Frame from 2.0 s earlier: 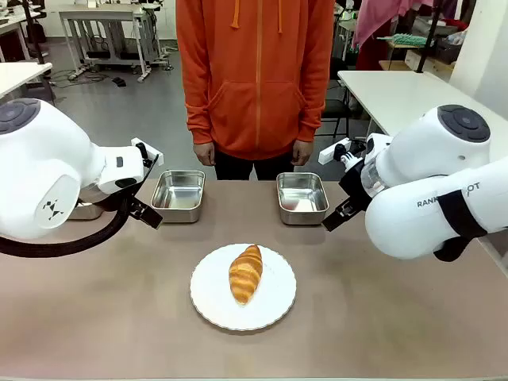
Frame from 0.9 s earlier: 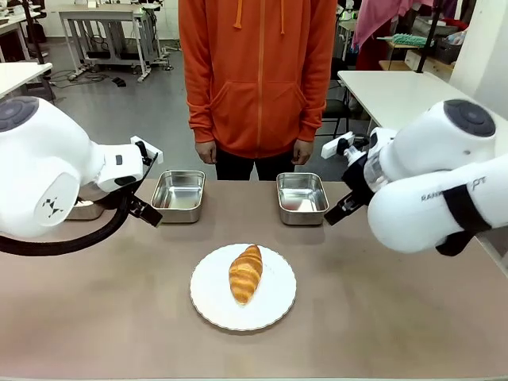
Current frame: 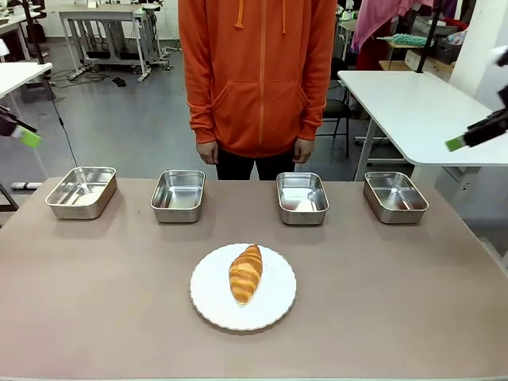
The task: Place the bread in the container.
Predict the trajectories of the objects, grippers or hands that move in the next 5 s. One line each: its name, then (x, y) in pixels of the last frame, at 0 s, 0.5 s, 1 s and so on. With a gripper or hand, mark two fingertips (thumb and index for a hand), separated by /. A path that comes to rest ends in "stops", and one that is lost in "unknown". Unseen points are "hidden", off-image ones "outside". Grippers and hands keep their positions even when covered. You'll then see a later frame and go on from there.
robot's left gripper: (46, 147)/(42, 137) (2, 148)/(11, 138) (7, 145)/(15, 135) outside outside stops
robot's right gripper: (464, 133)/(442, 146) (473, 135)/(457, 148) (479, 132)/(462, 145) (488, 111)/(471, 121) (492, 105)/(476, 113) stops

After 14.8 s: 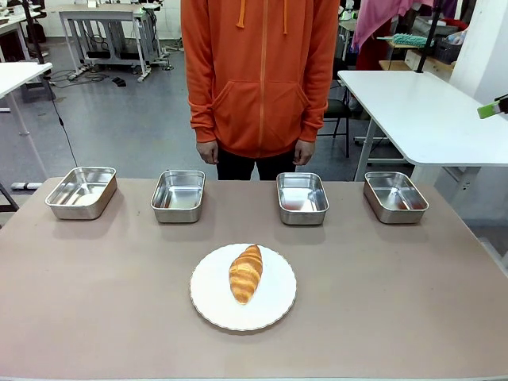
hand on the left: (217, 163)/(212, 164) (217, 162)/(212, 164) (217, 162)/(212, 164) (217, 163)/(212, 164) (221, 162)/(216, 164) (230, 162)/(226, 163) (240, 161)/(235, 163) (242, 164)/(238, 165) (232, 164)/(227, 166) (224, 165)/(219, 166) (216, 165)/(212, 167)
hand on the right: (294, 163)/(299, 165) (294, 163)/(299, 165) (295, 163)/(300, 166) (296, 164)/(301, 166) (309, 165)/(317, 168) (341, 167)/(354, 170) (366, 168)/(384, 172) stops
robot's right gripper: (496, 105)/(478, 113) (496, 105)/(478, 113) (496, 105)/(478, 113) (496, 105)/(478, 113) (496, 105)/(478, 113) (496, 105)/(478, 113) (496, 105)/(478, 113) (496, 105)/(478, 113) (492, 103)/(475, 110) (440, 74)/(407, 74) (354, 137)/(313, 135)

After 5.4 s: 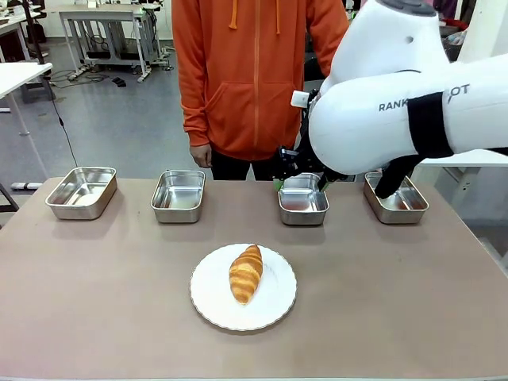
croissant: (246, 274) (246, 274) (246, 274) (246, 274) (246, 274) (246, 274) (246, 274) (245, 275) (245, 275) (254, 240) (324, 186)
robot's right gripper: (318, 189)/(278, 187) (320, 182)/(279, 180) (286, 219)/(242, 216) (269, 252)/(226, 244) (264, 272)/(223, 264) (262, 280)/(223, 273) (260, 282)/(227, 276) (256, 281)/(233, 277) (256, 280)/(234, 277) (263, 254)/(239, 250) (329, 186)/(304, 185)

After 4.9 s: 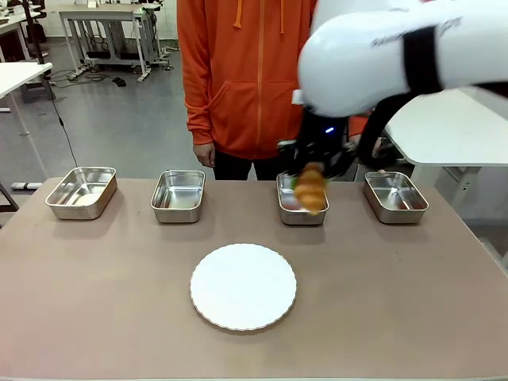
croissant: (310, 187) (377, 180) (392, 180) (395, 181) (398, 182) (396, 191) (391, 198) stops
hand on the right: (361, 164)/(383, 172) (360, 163)/(381, 172) (360, 163)/(381, 171) (360, 163)/(380, 171) (360, 163)/(380, 171) (360, 163)/(380, 171) (360, 163)/(379, 171) (357, 163)/(375, 170) (338, 164)/(353, 168) (316, 165)/(326, 167) (297, 165)/(302, 167)
robot's right gripper: (310, 196)/(284, 194) (390, 173)/(369, 176) (389, 173)/(369, 176) (405, 169)/(386, 170) (400, 182)/(383, 182) (407, 187)/(379, 187) (409, 185)/(381, 187) (409, 185)/(380, 186) (409, 185)/(380, 186) (410, 184)/(380, 184) (426, 179)/(392, 177)

